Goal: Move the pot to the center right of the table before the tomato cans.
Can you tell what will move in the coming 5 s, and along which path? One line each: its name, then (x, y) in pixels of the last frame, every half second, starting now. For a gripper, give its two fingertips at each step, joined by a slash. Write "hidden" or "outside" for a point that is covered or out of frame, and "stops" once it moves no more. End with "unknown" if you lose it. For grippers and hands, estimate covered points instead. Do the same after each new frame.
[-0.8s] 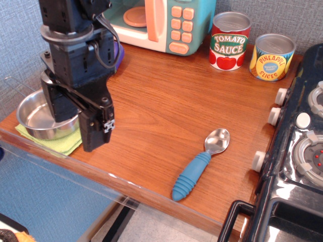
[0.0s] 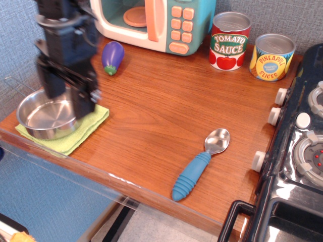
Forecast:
small steel pot with wire handle: (50, 113) (50, 113) (50, 113) (50, 113) (46, 115) (62, 107) (124, 97) (187, 87) (191, 90) (188, 93) (189, 94)
black robot gripper: (55, 96)/(83, 116) (38, 92)/(65, 112) (46, 107)/(72, 122) (55, 121)/(80, 133) (62, 126)/(75, 135) (80, 111)/(90, 119) (143, 103)/(151, 111) (205, 94)/(212, 103) (209, 100)/(217, 107) (193, 71)/(213, 81) (181, 38)/(215, 51)

